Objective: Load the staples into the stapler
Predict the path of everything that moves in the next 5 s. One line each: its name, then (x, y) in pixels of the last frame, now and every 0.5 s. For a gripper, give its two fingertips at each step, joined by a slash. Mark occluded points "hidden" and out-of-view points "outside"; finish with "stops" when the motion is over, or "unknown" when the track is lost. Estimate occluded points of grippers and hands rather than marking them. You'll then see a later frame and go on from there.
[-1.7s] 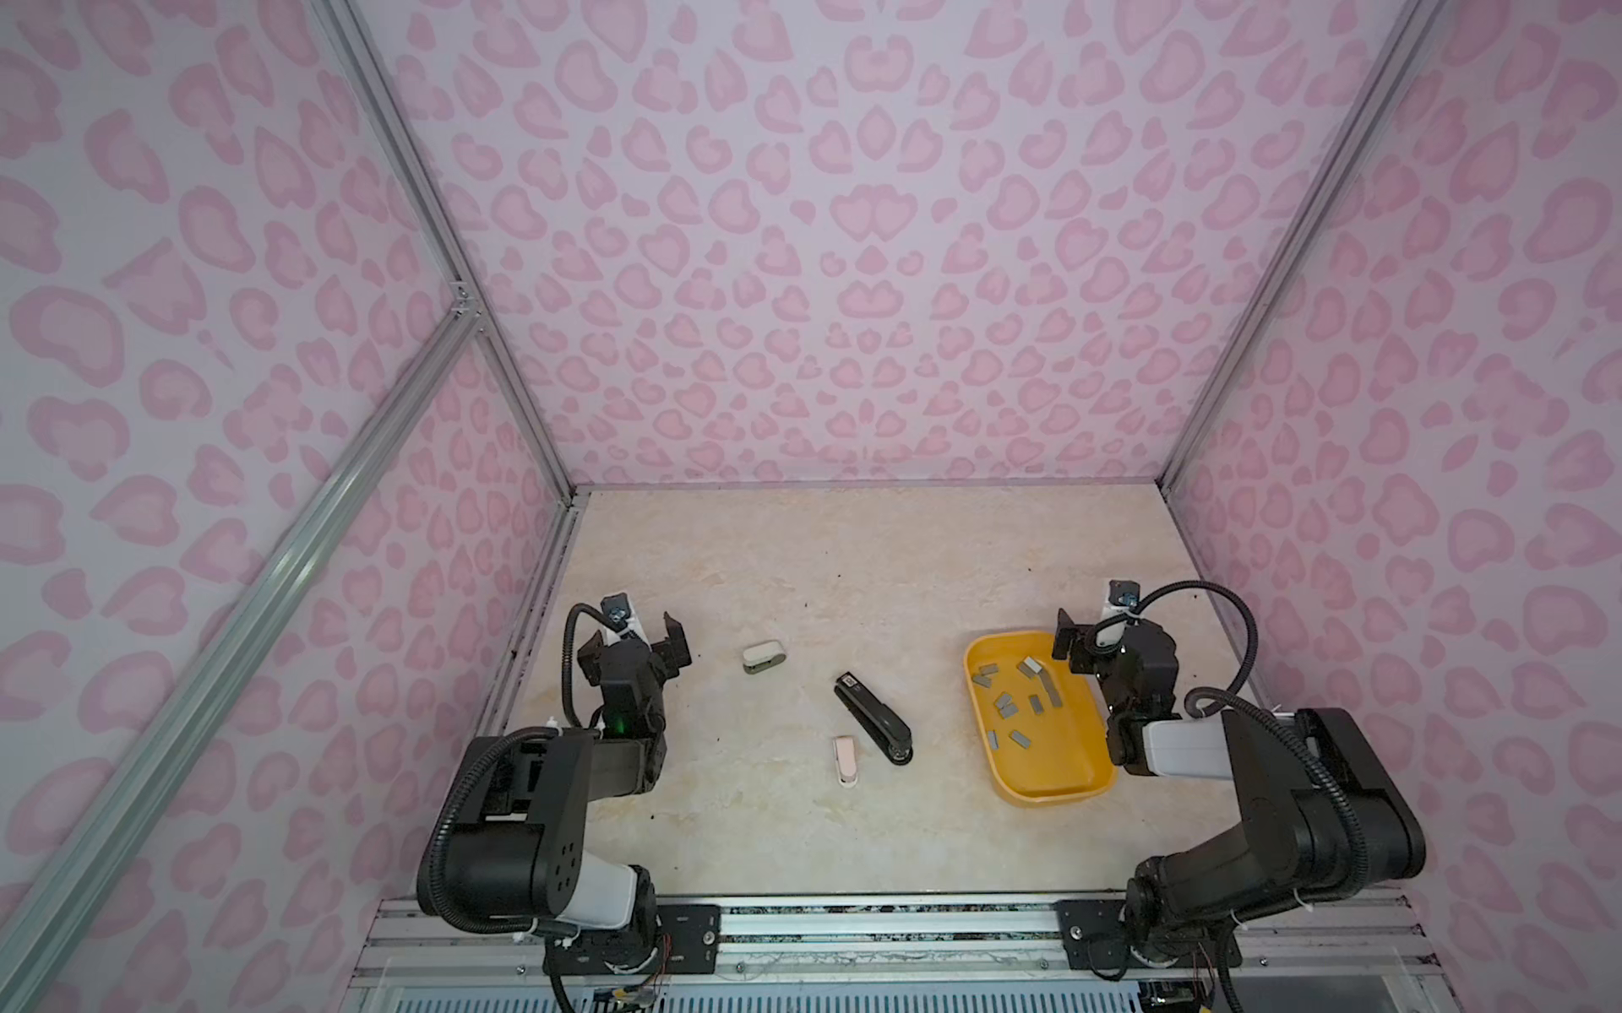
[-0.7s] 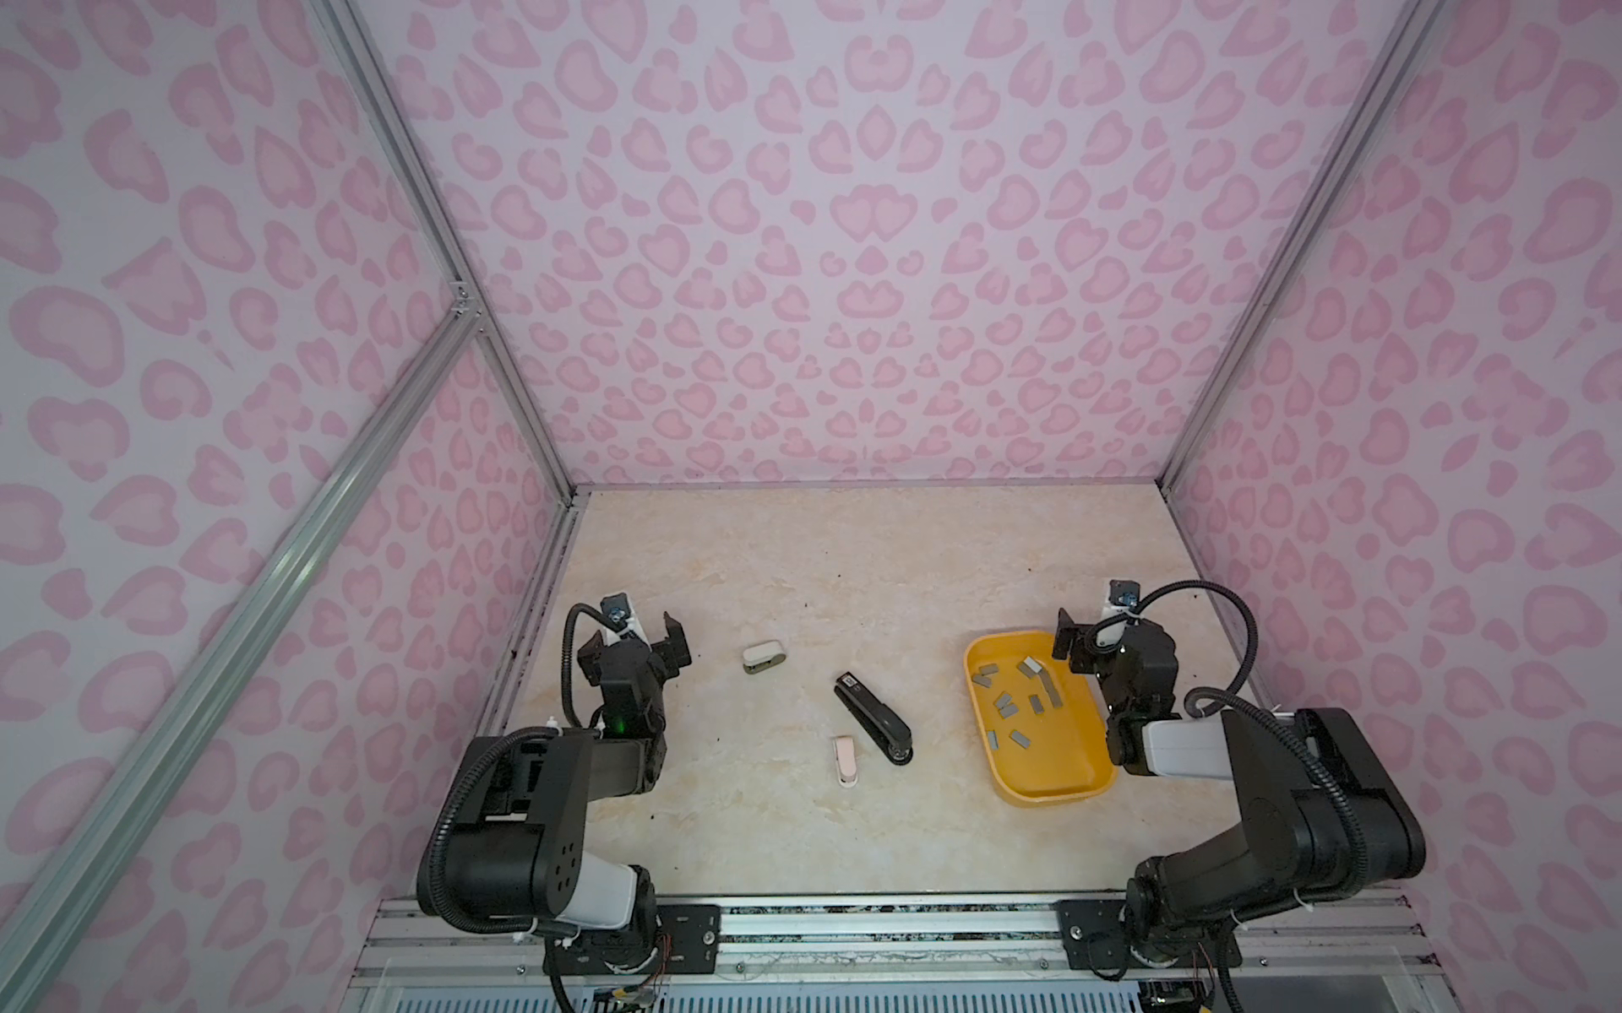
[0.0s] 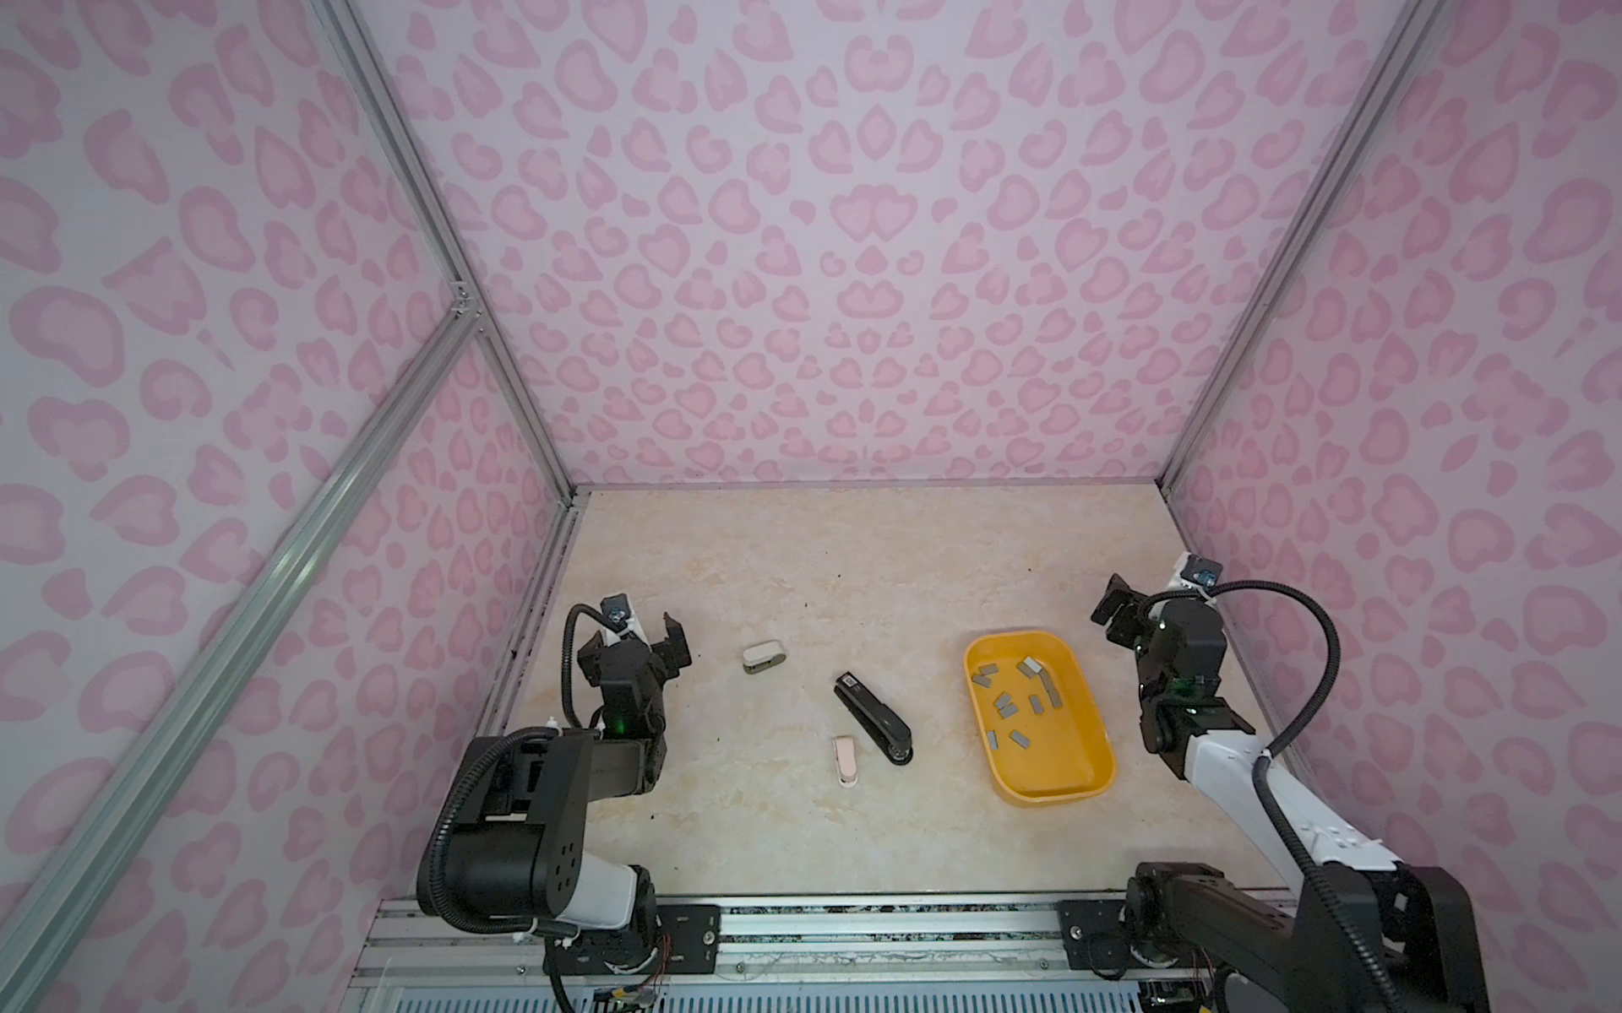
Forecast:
robot's left gripper: (603, 633)/(666, 617) (603, 632)/(666, 616) (595, 580)/(662, 560) (611, 606)/(669, 576) (664, 543)/(727, 539) (696, 484)/(762, 517) (798, 552)/(825, 606) (882, 674)/(870, 723) (900, 706)/(880, 750) (913, 701)/(892, 743) (908, 713)/(890, 747)
robot's right gripper: (1113, 578)/(1178, 602) (1100, 594)/(1147, 625) (956, 622)/(1003, 621) (877, 652)/(910, 640) (914, 640)/(943, 633) (962, 647)/(1009, 639) (1010, 658)/(1068, 647) stops

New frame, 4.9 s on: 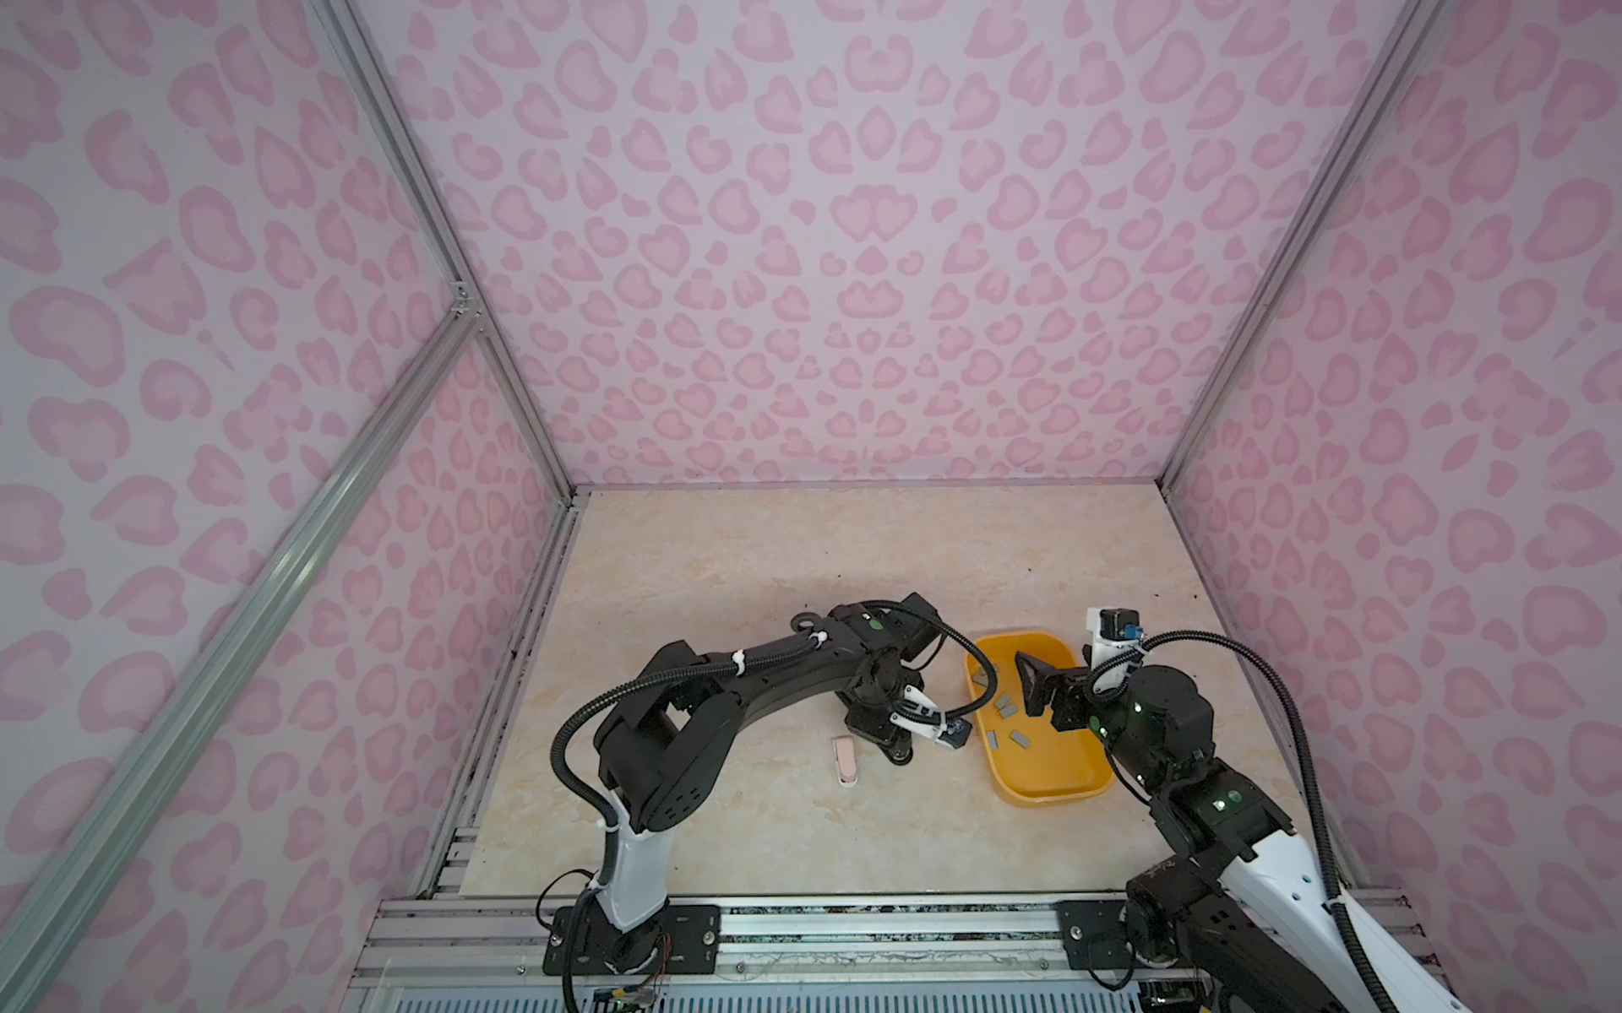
black stapler: (874, 717) (876, 719) (877, 722) (831, 643) (770, 610) (783, 595) (817, 654) (839, 674) (859, 684) stops
robot's left gripper: (907, 713)/(890, 747) (908, 718)/(893, 747) (908, 722)/(900, 737) (856, 605)/(860, 626) (768, 590)/(785, 603) (771, 574)/(790, 586) (812, 619)/(828, 631) (858, 657)/(870, 673) (863, 658)/(875, 675) (858, 658)/(870, 674) (850, 656)/(862, 672)
robot's right gripper: (1018, 655)/(1079, 649) (1019, 654)/(1080, 648) (1020, 653)/(1081, 648) (1024, 641)/(1083, 640) (960, 614)/(1000, 612) (933, 622)/(980, 622) (924, 630)/(964, 626) (897, 641)/(928, 631) (888, 651)/(908, 647) (883, 650)/(901, 646) (895, 642)/(897, 642)

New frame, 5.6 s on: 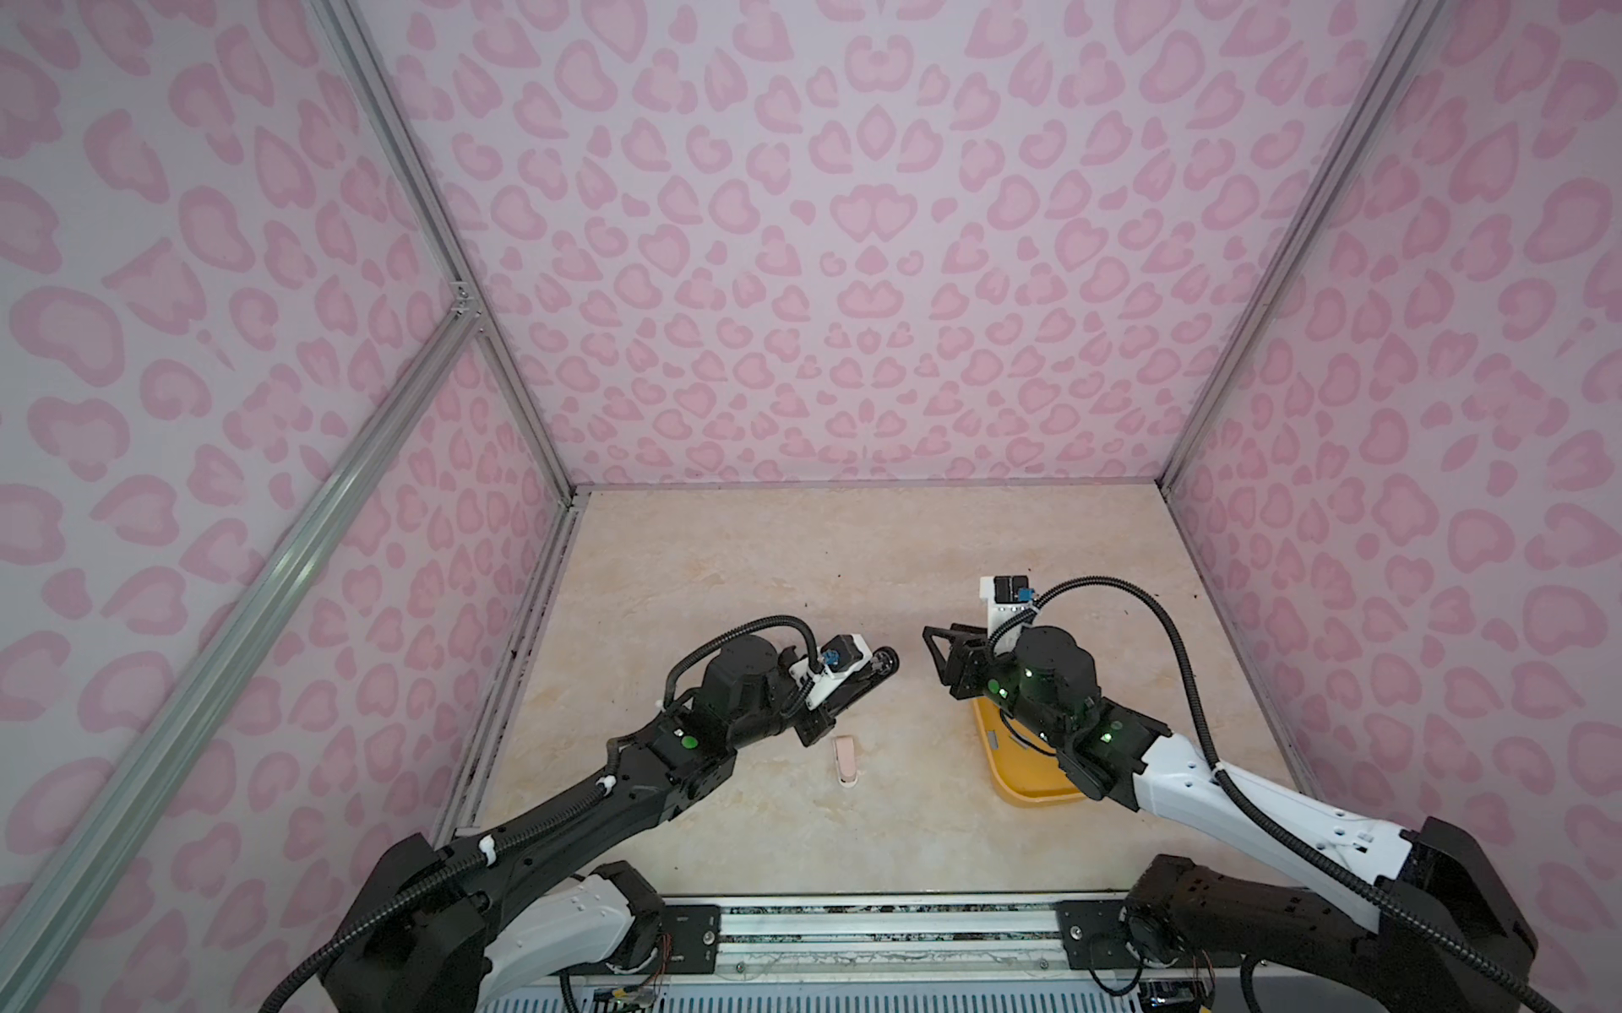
black stapler: (852, 689) (854, 705) (859, 720) (866, 735) (871, 747) (871, 750) (869, 748) (871, 736) (873, 724) (875, 712) (894, 674)
robot's left gripper: (856, 664)/(867, 682) (863, 678)/(870, 698) (877, 694)/(881, 715) (880, 710)/(882, 732) (882, 718)/(884, 740) (881, 718)/(882, 740) (877, 715)/(877, 738) (862, 690)/(862, 714) (851, 675)/(854, 698) (834, 653)/(840, 676) (760, 598)/(800, 627)
robot's right gripper: (925, 630)/(948, 628) (898, 655)/(918, 634) (888, 711)/(899, 684) (894, 741)/(901, 720) (892, 762)/(898, 741) (891, 764)/(894, 750) (889, 766)/(891, 755) (891, 757)/(893, 746) (904, 755)/(907, 744) (933, 745)/(936, 735) (945, 719)/(950, 711)

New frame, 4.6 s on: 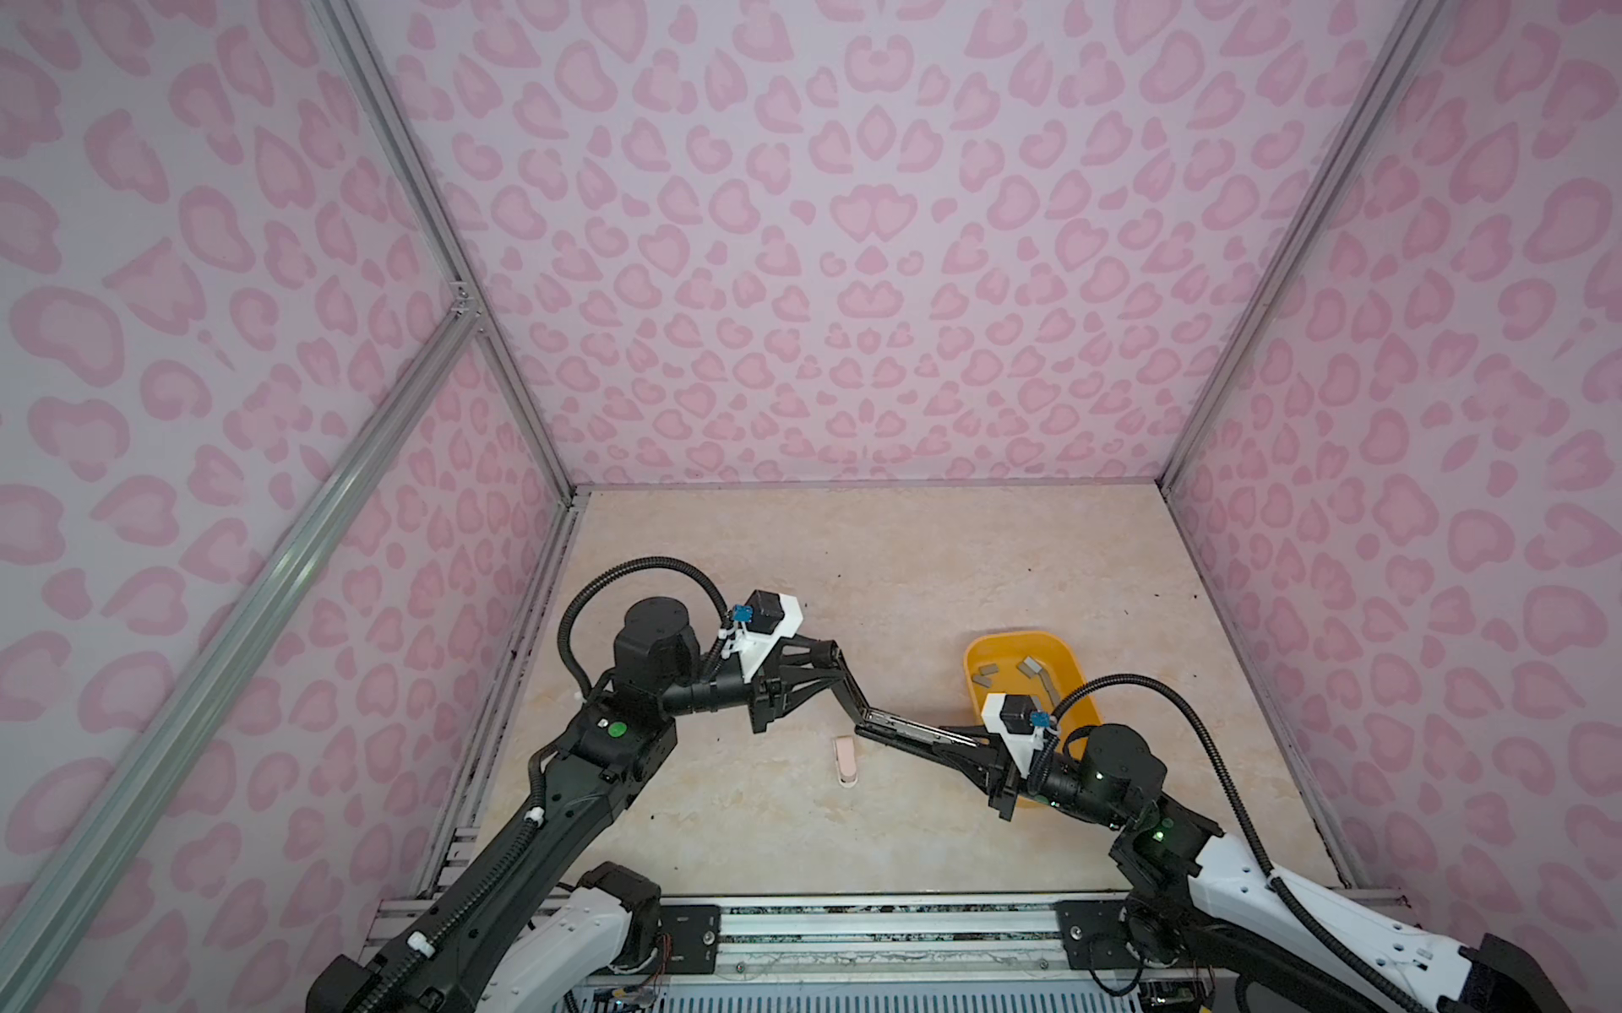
black stapler: (877, 709) (900, 661) stops
robot's left gripper: (832, 648)/(839, 670) (733, 583)/(796, 615) (708, 574)/(774, 579) (702, 582)/(769, 587) (697, 585)/(764, 588) (695, 583)/(763, 586) (689, 582)/(757, 583) (684, 585)/(753, 586) (708, 575)/(773, 581) (749, 556)/(807, 585) (803, 597)/(817, 653)
robot's right gripper: (935, 742)/(938, 732) (950, 711)/(955, 704) (944, 698)/(952, 693) (918, 694)/(926, 691) (931, 694)/(940, 692) (920, 710)/(928, 709) (905, 711)/(924, 708) (898, 681)/(930, 674) (962, 661)/(1003, 658) (980, 658)/(1018, 659) (991, 655)/(1028, 660)

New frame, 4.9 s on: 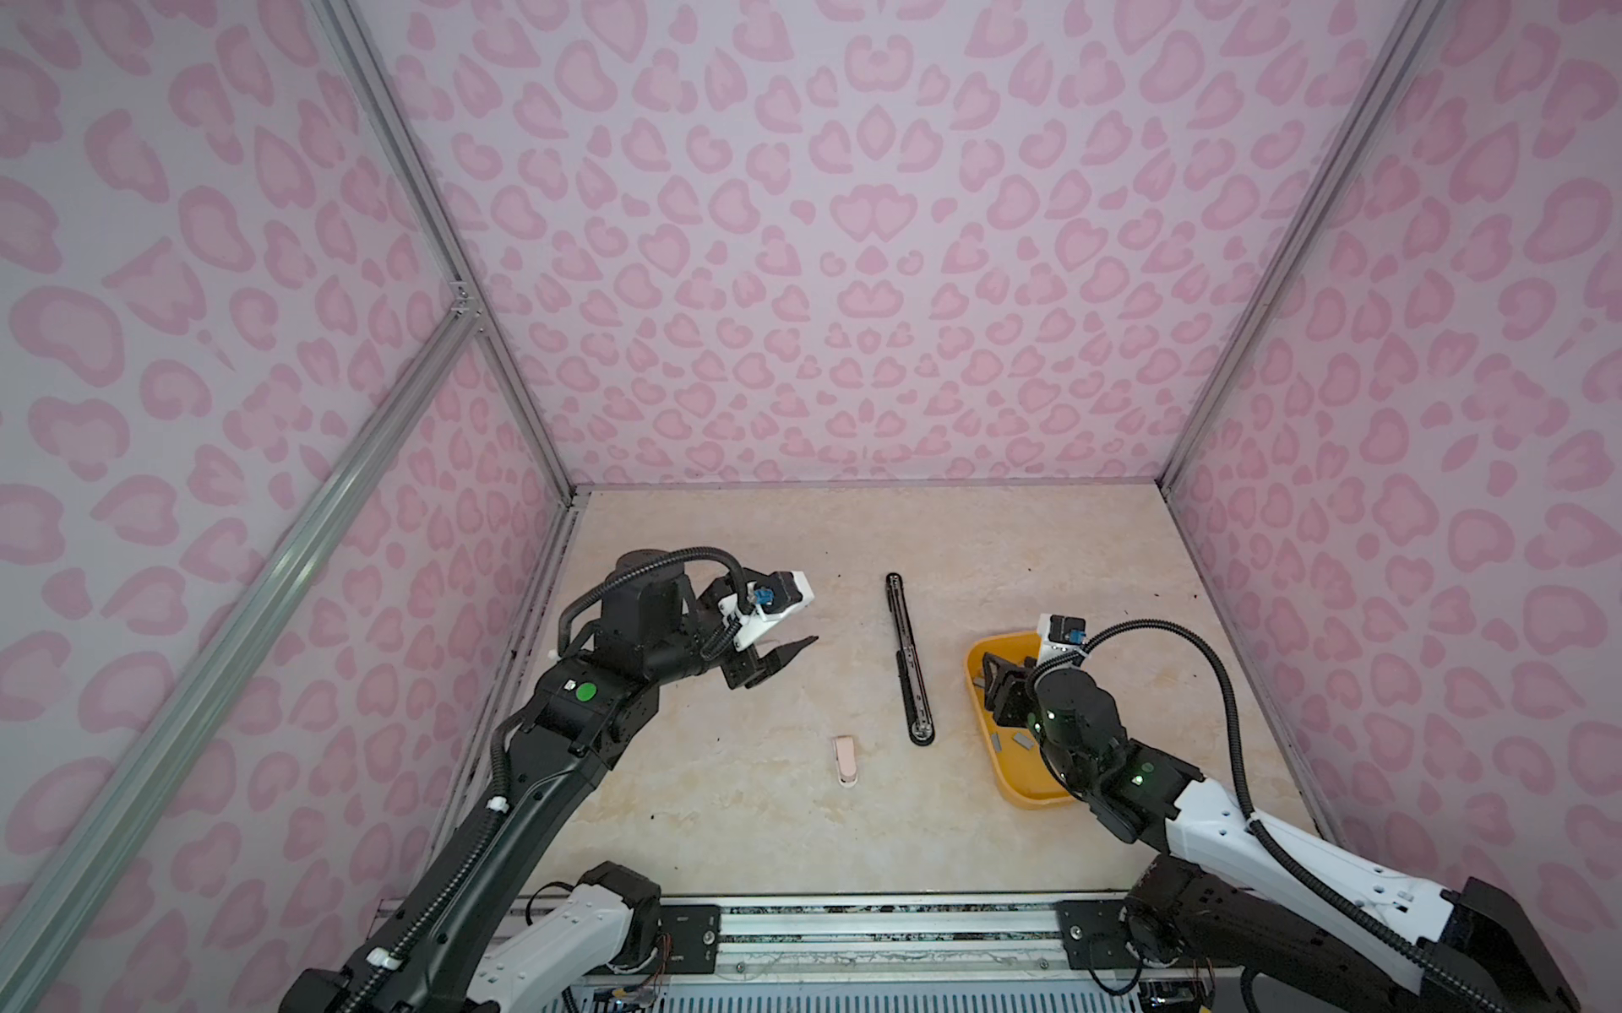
small pink stapler: (847, 757) hidden hidden hidden hidden hidden hidden hidden (836, 679) stops
robot's left gripper: (792, 584)/(815, 637) (855, 708)/(824, 754) (864, 800)/(820, 819) (857, 760)/(819, 775) (866, 744)/(830, 761) (856, 747)/(828, 759) (851, 746)/(839, 752) (826, 738)/(815, 749) (835, 678)/(833, 695) (822, 622)/(835, 632) (822, 659)/(835, 667)
robot's right gripper: (985, 657)/(1023, 660) (992, 659)/(1028, 665) (990, 661)/(1026, 669) (989, 661)/(1023, 669) (988, 663)/(1021, 672) (988, 664)/(1020, 672) (990, 661)/(1022, 671) (979, 669)/(1009, 674) (901, 697)/(927, 686) (925, 681)/(954, 673) (922, 673)/(954, 664)

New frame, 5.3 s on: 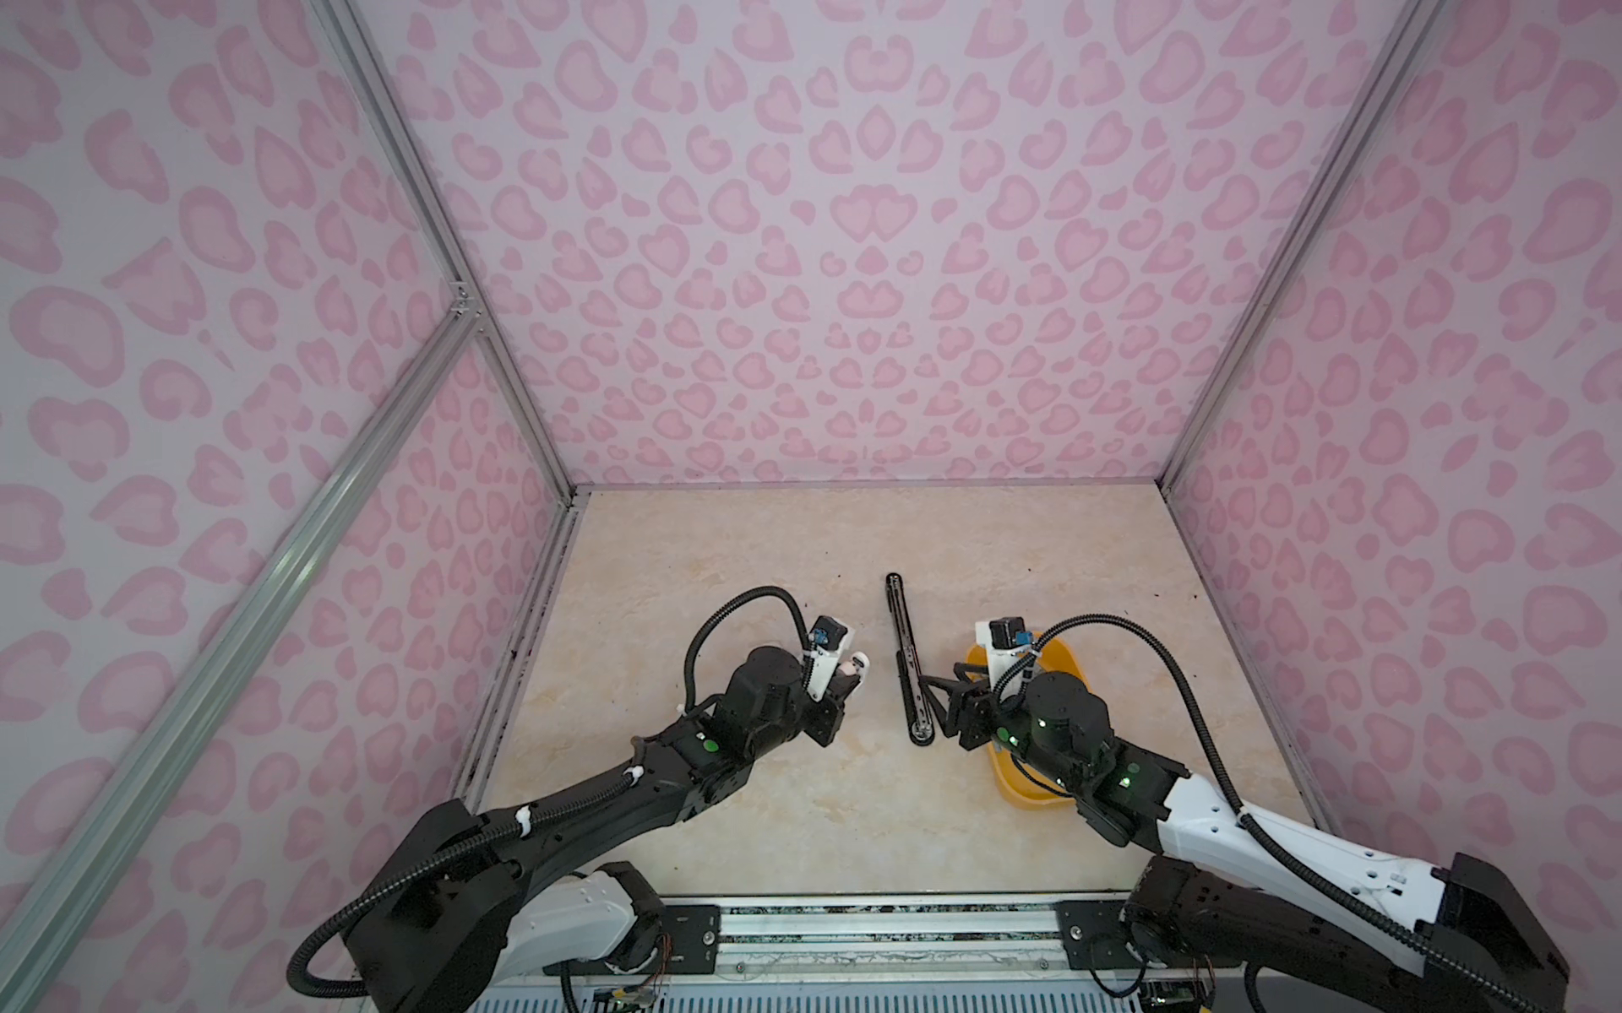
small pink stapler: (852, 669) (864, 680) (877, 692) (886, 702) (889, 708) (887, 712) (877, 717) (869, 714) (847, 702) (865, 725) (879, 745)
robot's left gripper: (846, 671)/(858, 679) (863, 682)/(873, 693) (881, 696)/(890, 708) (889, 705)/(897, 719) (885, 706)/(893, 719) (877, 707)/(885, 721) (867, 706)/(876, 720) (867, 702)/(876, 716) (840, 688)/(850, 702) (863, 713)/(870, 730) (878, 736)/(882, 755)
robot's right gripper: (920, 679)/(952, 669) (918, 684)/(949, 671) (900, 695)/(928, 680) (901, 691)/(926, 680) (904, 688)/(929, 678) (902, 690)/(928, 680) (888, 704)/(914, 692) (874, 722)/(901, 706) (900, 719)/(934, 694) (889, 745)/(917, 700) (875, 767)/(891, 717)

